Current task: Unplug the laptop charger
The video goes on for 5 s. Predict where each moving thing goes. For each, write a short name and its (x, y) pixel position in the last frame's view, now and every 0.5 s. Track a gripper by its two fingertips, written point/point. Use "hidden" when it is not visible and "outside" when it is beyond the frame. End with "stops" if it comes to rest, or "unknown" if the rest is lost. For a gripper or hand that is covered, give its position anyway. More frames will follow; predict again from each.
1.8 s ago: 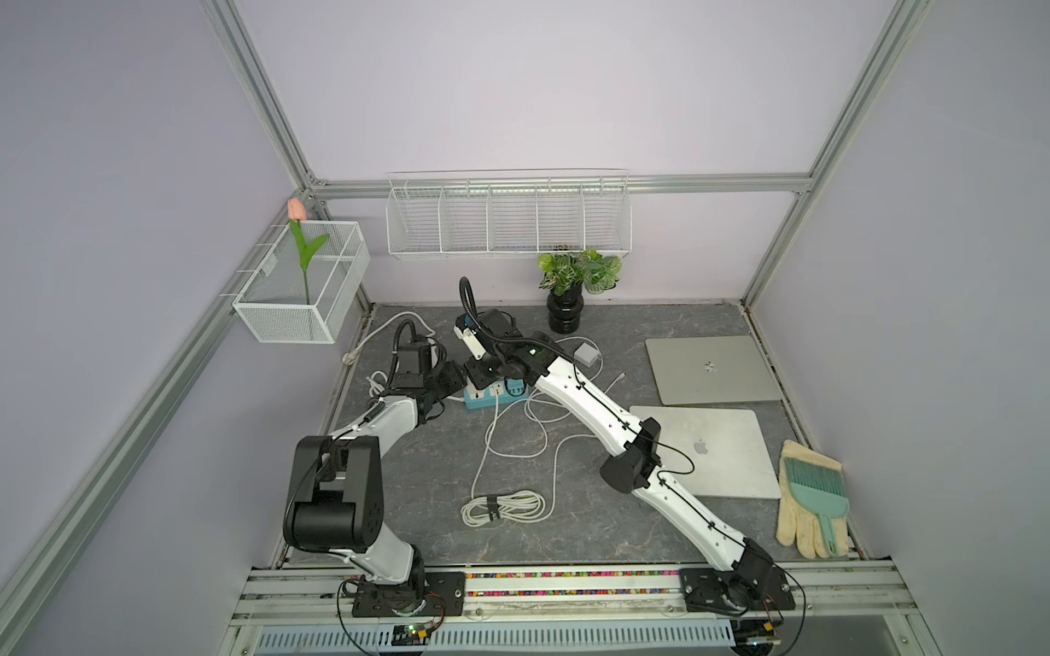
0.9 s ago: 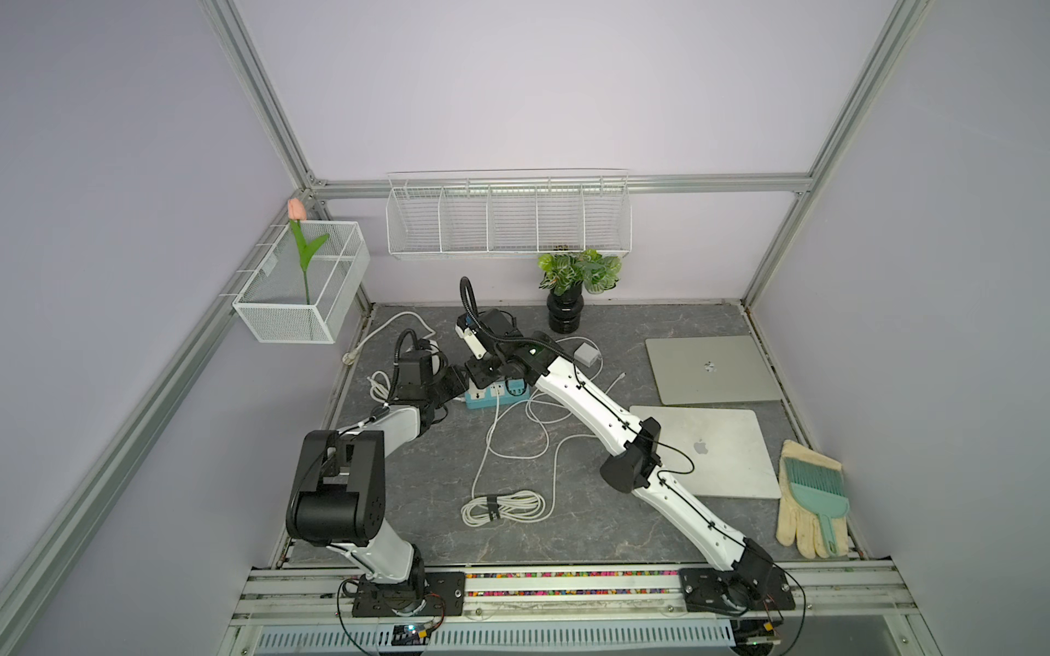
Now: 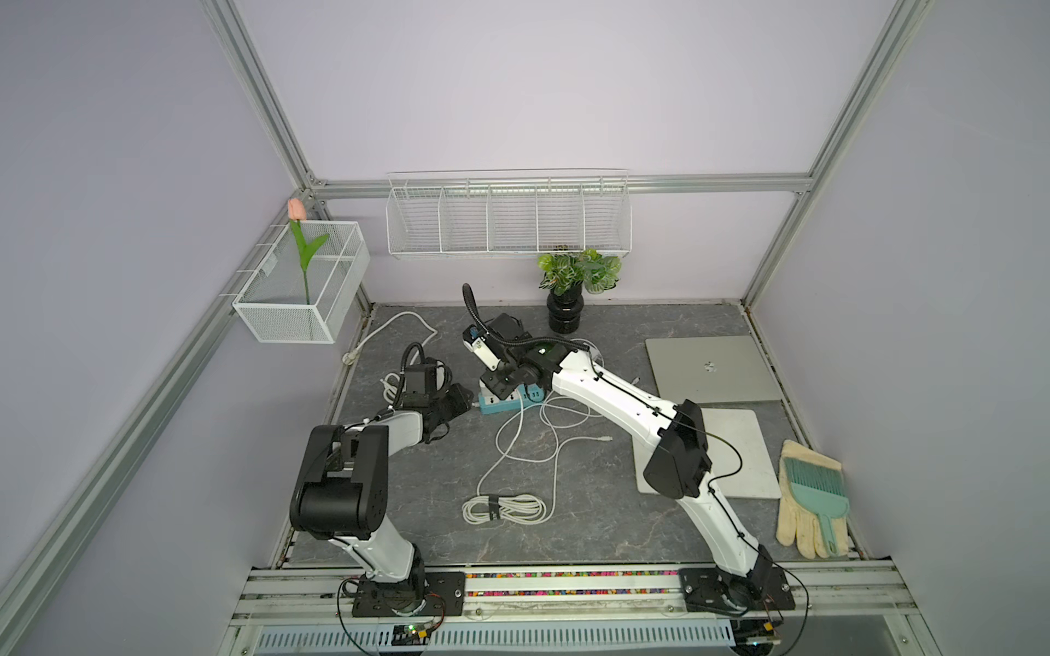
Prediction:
robot's left gripper: (464, 400)/(472, 395) (455, 412)/(465, 406) (445, 399)/(459, 393) (445, 397)/(460, 390) (447, 402)/(462, 394) (448, 401)/(463, 394) (465, 383)/(482, 376) (471, 389)/(484, 383) stops

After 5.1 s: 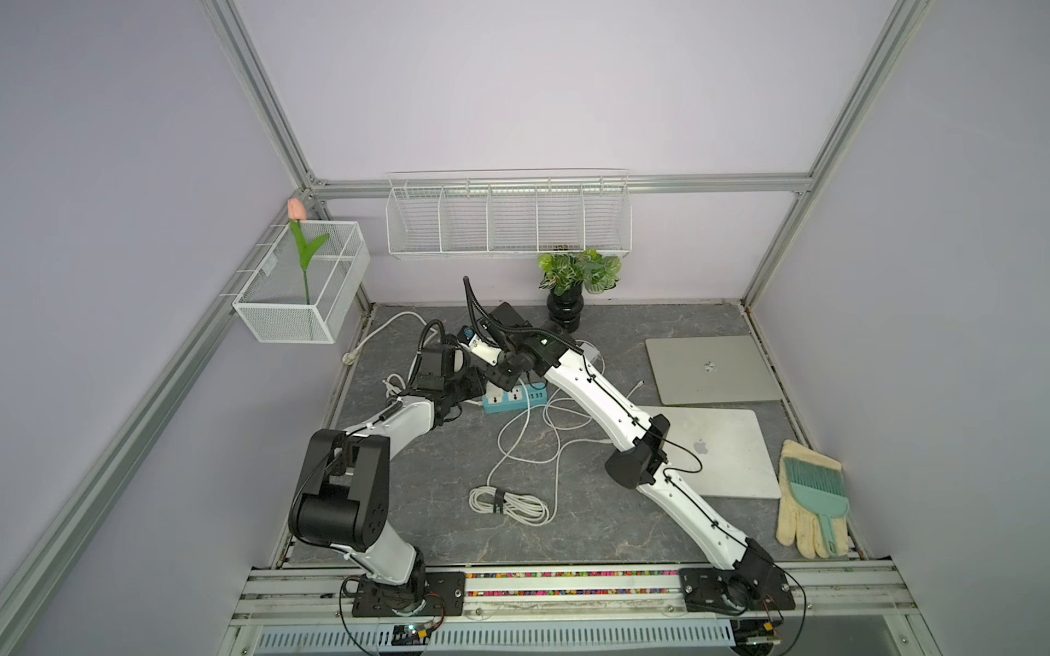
blue power strip: (515, 399) (515, 399) (517, 397) (518, 397) (518, 397) (520, 397) (520, 397) (520, 397) (520, 398) (520, 398) (533, 378)
small white plug adapter: (495, 389) (495, 387) (497, 387) (499, 387) (499, 387) (500, 385) (500, 385) (500, 386) (500, 386) (500, 387) (512, 347)
bundled white charging cable: (514, 497) (514, 497) (514, 497) (514, 496) (514, 495) (516, 488) (528, 454) (539, 446) (550, 452) (561, 457) (563, 457)
robot's left gripper: (476, 382)/(487, 379) (477, 381)/(487, 378) (479, 380)/(489, 377) (481, 379)/(491, 376) (481, 379)/(491, 377) (483, 379)/(492, 377) (483, 378)/(493, 376) (478, 385)/(490, 382) (473, 390)/(490, 386) (473, 384)/(510, 383) (480, 384)/(509, 386)
robot's right gripper: (493, 370)/(495, 369) (494, 370)/(495, 368) (496, 369)/(497, 367) (498, 369)/(499, 367) (498, 369)/(499, 368) (499, 368)/(500, 367) (496, 329)/(498, 328) (515, 358)/(517, 356) (612, 398)/(613, 396) (575, 443)/(587, 430) (573, 431)/(600, 408)

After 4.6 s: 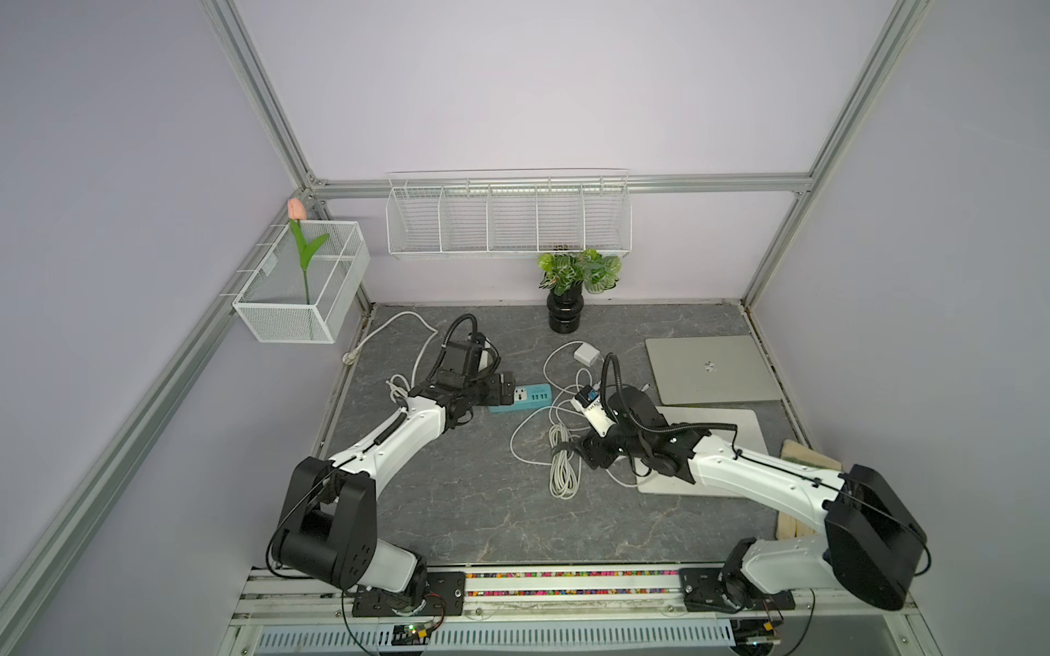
blue power strip: (520, 399) (535, 375) (547, 355) (550, 349) (550, 349) (547, 352) (538, 359) hidden (491, 366) stops
small white plug adapter: (500, 387) (514, 341) (526, 308) (528, 326) hidden hidden (528, 326) stops
robot's left gripper: (475, 384)/(513, 383) (482, 386)/(508, 387) (491, 378)/(500, 379) (489, 366)/(516, 369) (528, 332)/(550, 350) (534, 343)/(542, 352) (520, 361)/(525, 369) (468, 365)/(473, 373) (454, 333)/(485, 357) (392, 401)/(436, 393) (396, 402)/(437, 394)
robot's right gripper: (569, 447)/(590, 426) (573, 428)/(600, 406) (580, 414)/(609, 394) (586, 402)/(616, 388) (594, 397)/(623, 384) (605, 400)/(633, 384) (608, 397)/(638, 383) (607, 396)/(636, 382) (623, 387)/(655, 377) (698, 414)/(738, 417) (677, 407)/(713, 405)

